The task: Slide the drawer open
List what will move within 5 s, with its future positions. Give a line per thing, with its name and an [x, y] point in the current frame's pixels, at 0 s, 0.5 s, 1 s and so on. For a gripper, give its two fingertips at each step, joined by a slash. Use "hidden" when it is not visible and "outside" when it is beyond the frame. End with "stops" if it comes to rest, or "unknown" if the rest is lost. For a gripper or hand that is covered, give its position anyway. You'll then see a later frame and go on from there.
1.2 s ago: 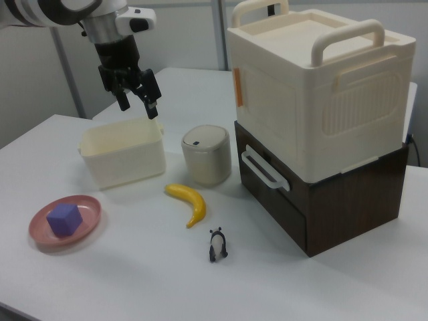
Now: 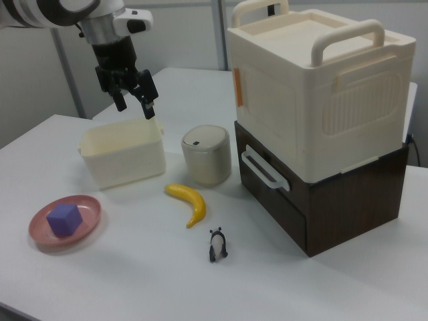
gripper: [150, 117]/[124, 110] [149, 117]/[123, 110] [148, 117]/[123, 111] [145, 118]/[120, 112] [188, 136]/[162, 134] [217, 144]/[192, 142] [243, 159]/[214, 162] [253, 163]/[221, 173] [262, 167]/[231, 180] [262, 169]/[232, 183] [257, 173]/[227, 183]

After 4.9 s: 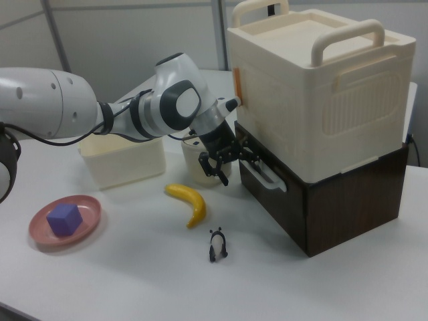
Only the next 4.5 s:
dark wooden drawer with white handle: [269, 169] [266, 170] [262, 173] [257, 175] [253, 178] [250, 179] [248, 180] stops
gripper: [259, 173]/[229, 184] [254, 174]/[226, 181] [247, 175]/[220, 179] [226, 167]/[200, 170] [220, 166]/[195, 169] [208, 167]/[184, 170] [200, 162]/[175, 164] [175, 141]/[152, 138] [152, 124]/[131, 115] [156, 120]/[136, 108]

